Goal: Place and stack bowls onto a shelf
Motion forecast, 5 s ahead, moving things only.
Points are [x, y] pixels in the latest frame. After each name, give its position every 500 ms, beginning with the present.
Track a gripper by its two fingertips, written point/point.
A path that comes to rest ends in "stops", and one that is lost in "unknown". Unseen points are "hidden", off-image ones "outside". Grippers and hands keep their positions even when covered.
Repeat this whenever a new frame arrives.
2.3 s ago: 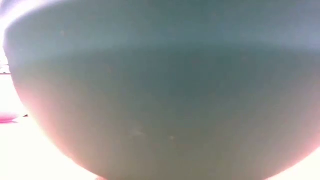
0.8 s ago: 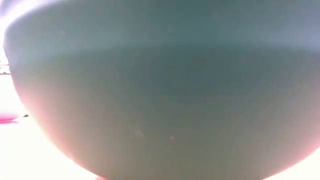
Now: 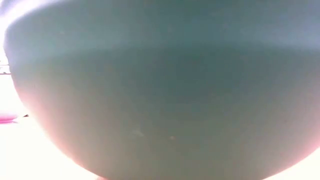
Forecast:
green bowl: [173, 80] [173, 80] [173, 80] [173, 80] [173, 80] [173, 80] [173, 80] [173, 80] [178, 79] [184, 78] [127, 45]

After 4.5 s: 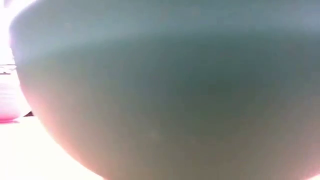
green bowl: [184, 78] [127, 45] [204, 8] [181, 4] [172, 10] [173, 21] [177, 31] [181, 41] [188, 51] [188, 52] [188, 53]
left gripper: outside outside [178, 40]/[182, 33] [167, 22]/[170, 17] [162, 20]/[165, 16] [162, 28]/[165, 25] [166, 36]/[169, 33] [170, 44]/[173, 40] [173, 43]/[177, 40] [164, 33]/[167, 31] [155, 24]/[158, 21]

